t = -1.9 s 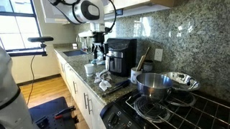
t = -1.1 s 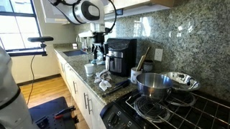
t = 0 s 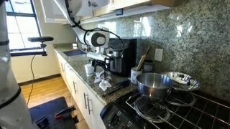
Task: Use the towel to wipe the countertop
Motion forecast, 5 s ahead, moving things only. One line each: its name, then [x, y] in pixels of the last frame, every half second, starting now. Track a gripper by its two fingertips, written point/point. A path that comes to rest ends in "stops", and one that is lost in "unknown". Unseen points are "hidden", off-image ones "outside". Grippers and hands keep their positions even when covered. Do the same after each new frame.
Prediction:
gripper: [105, 74]/[96, 71] [103, 74]/[94, 71] [105, 74]/[96, 71] [105, 74]/[96, 72] [105, 76]/[96, 73] [105, 77]/[96, 74] [105, 77]/[96, 74] [104, 77]/[99, 76] [102, 77]/[101, 77] [103, 77]/[102, 77] [106, 79]/[105, 79]

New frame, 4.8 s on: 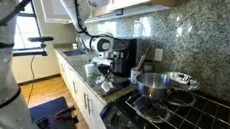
white patterned towel: [105, 82] [105, 83] [101, 83] [97, 81] [101, 80] [107, 82] [103, 83] [100, 81] [103, 81] [104, 83] [100, 85]
gripper: [105, 78]/[104, 78] [107, 81]/[106, 80] [99, 83]/[98, 83] [94, 80]/[93, 80] [101, 79]/[100, 78] [108, 83]/[107, 83] [103, 84]/[102, 84] [96, 81]/[95, 81] [103, 79]/[102, 79] [110, 86]/[109, 86] [99, 86]/[98, 86]

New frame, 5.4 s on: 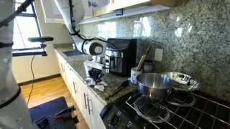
white patterned towel: [96, 83] [99, 82] [102, 83] [102, 82] [105, 80] [107, 75] [105, 72] [101, 73] [99, 75] [99, 75] [98, 76]
gripper: [95, 83]/[94, 83] [100, 82]/[99, 82] [102, 84]/[101, 84] [102, 82]/[101, 81] [105, 73]/[104, 73] [107, 66]/[106, 65] [104, 61]/[103, 61] [98, 62]/[97, 62] [93, 69]/[92, 69] [91, 75]/[90, 75] [94, 77]/[89, 76]

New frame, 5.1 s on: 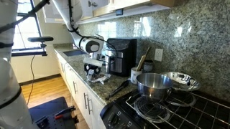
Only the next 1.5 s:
gripper: [94, 77]/[88, 75] [100, 75]/[90, 73] [111, 70]/[101, 68] [118, 68]/[108, 66]

